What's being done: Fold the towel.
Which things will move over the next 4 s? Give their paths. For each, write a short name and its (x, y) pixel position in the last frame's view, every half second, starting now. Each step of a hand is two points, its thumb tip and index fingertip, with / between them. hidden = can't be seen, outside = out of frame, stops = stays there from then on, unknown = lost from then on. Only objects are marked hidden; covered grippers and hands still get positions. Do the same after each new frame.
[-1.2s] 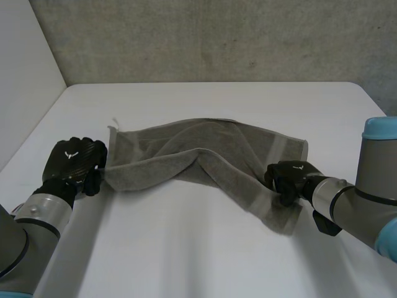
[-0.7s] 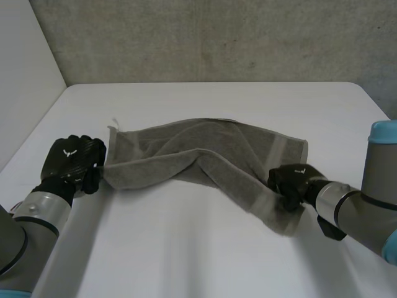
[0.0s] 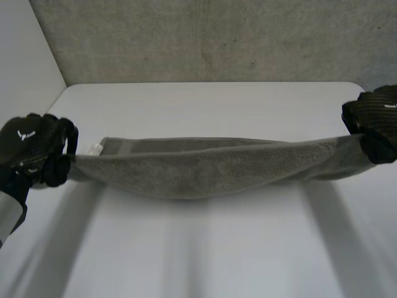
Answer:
gray towel: (218, 165) (215, 170) (213, 168) (213, 164) (209, 167) (206, 166) (234, 171) (213, 176) (216, 172)
left robot hand: (67, 158)/(71, 153) (96, 148)/(99, 143) (117, 135)/(119, 129) (118, 134)/(119, 109) (113, 158)/(112, 101) (118, 174)/(113, 116) (118, 175)/(114, 117) (121, 178)/(116, 119) (126, 179)/(123, 119)
right robot hand: (363, 138)/(354, 133) (330, 136)/(323, 133) (306, 131)/(300, 127) (307, 137)/(297, 114) (321, 160)/(308, 122) (328, 174)/(323, 163) (270, 104)/(261, 93) (247, 170)/(226, 137) (279, 166)/(265, 140)

